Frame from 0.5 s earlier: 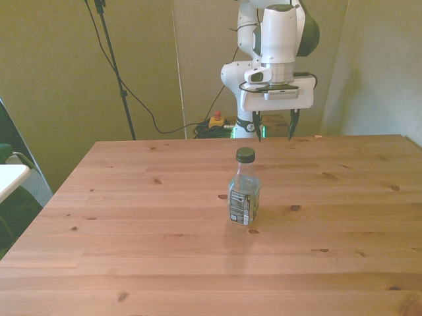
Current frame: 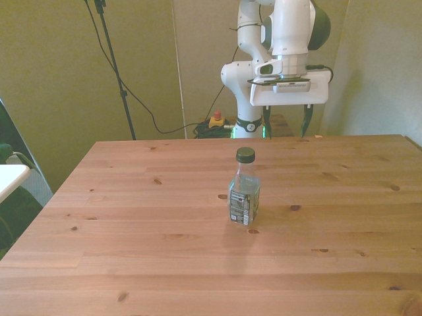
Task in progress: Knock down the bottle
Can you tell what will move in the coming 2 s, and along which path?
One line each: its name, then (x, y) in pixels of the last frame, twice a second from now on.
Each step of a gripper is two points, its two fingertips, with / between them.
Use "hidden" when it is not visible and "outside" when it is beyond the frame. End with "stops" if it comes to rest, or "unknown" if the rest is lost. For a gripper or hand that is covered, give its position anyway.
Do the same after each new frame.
clear plastic bottle with dark cap: (244, 192) (244, 192) (244, 192) (236, 198) (225, 206)
robot gripper: (270, 139)/(302, 138) (266, 148)/(290, 148) (255, 160)/(266, 161) (243, 179)/(245, 179) (227, 197)/(229, 197)

